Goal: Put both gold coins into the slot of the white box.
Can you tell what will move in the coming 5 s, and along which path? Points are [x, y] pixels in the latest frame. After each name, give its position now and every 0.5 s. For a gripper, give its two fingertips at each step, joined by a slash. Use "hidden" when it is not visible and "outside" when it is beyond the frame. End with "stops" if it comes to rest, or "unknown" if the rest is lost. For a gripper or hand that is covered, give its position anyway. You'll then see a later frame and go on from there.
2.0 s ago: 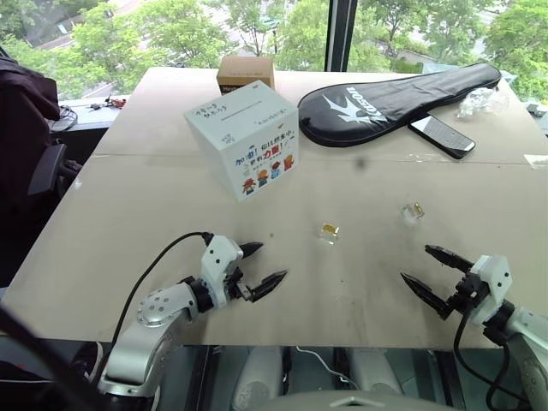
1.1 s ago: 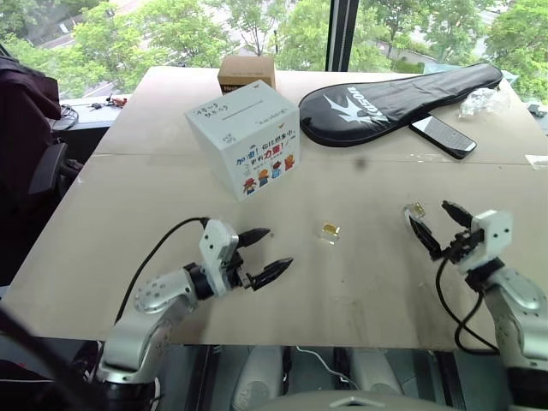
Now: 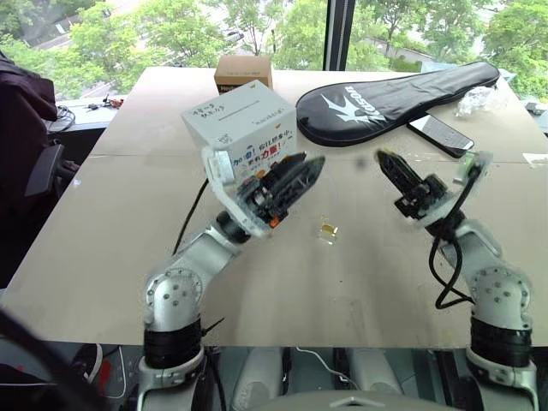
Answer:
gold coin: [383, 157] [340, 121] [335, 122] [333, 121] [333, 123] [301, 88] [244, 83] [220, 96] [224, 104] [227, 109] hidden
left gripper: [305, 153]/[325, 158] [311, 111]/[318, 109] [323, 116]/[328, 116] [323, 118]/[327, 118] [323, 122]/[327, 123] [291, 86]/[295, 87] [239, 79]/[241, 81] [215, 89]/[218, 92] [220, 99]/[223, 102] [225, 112]/[228, 117] [234, 150]/[236, 163]
right gripper: [383, 152]/[378, 152] [343, 115]/[338, 116] [335, 115]/[330, 116] [333, 114]/[328, 116] [332, 117]/[327, 118] [360, 105]/[355, 110] [376, 139]/[364, 152] [368, 146]/[356, 163] [372, 142]/[359, 160] [371, 145]/[358, 164] [354, 175]/[343, 193]

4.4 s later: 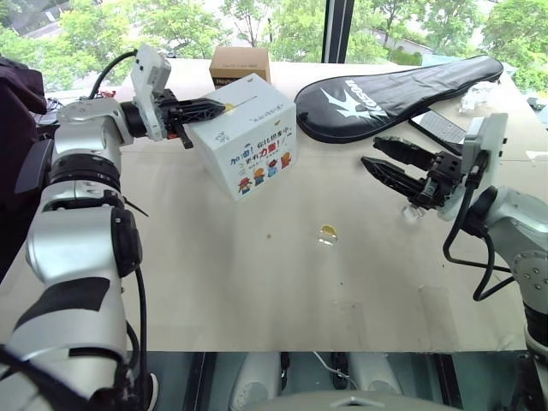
gold coin: [329, 229] [329, 229] [329, 229] [327, 224] [317, 196] [307, 168] [303, 157] [301, 156] [300, 156] [298, 157] [293, 162]
left gripper: [223, 104]/[226, 108] [232, 142]/[235, 154] [241, 180]/[243, 200] [255, 200]/[258, 225] [269, 174]/[271, 192] [282, 149]/[285, 160] [289, 156]/[294, 159] [287, 157]/[293, 158] [287, 153]/[289, 157] [287, 151]/[287, 157] [287, 157]/[290, 161]
right gripper: [374, 140]/[360, 158] [358, 169]/[346, 187] [341, 198]/[332, 216] [327, 212]/[319, 228] [319, 186]/[312, 197] [311, 161]/[305, 166] [307, 151]/[302, 155] [305, 151]/[300, 155] [304, 150]/[299, 154] [302, 152]/[297, 155] [297, 156]/[293, 160]

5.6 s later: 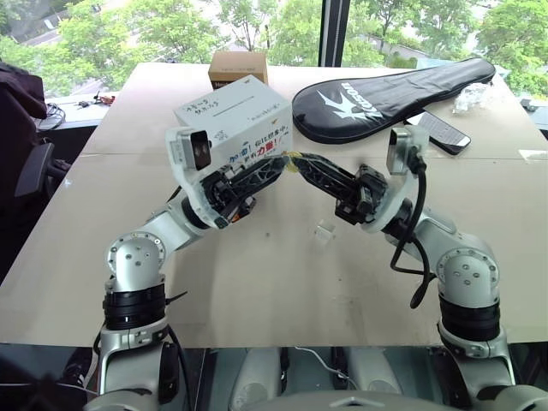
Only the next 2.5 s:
gold coin: [291, 162] [273, 100] [249, 89] [233, 99] hidden hidden
left gripper: [286, 156]/[289, 158] [266, 96]/[270, 98] [245, 83]/[248, 86] [231, 93]/[234, 96] [225, 101]/[229, 105] [225, 64]/[235, 84]
right gripper: [295, 154]/[291, 158] [326, 155]/[313, 171] [340, 142]/[323, 165] [350, 125]/[331, 155] [351, 122]/[332, 152] [367, 148]/[348, 176]

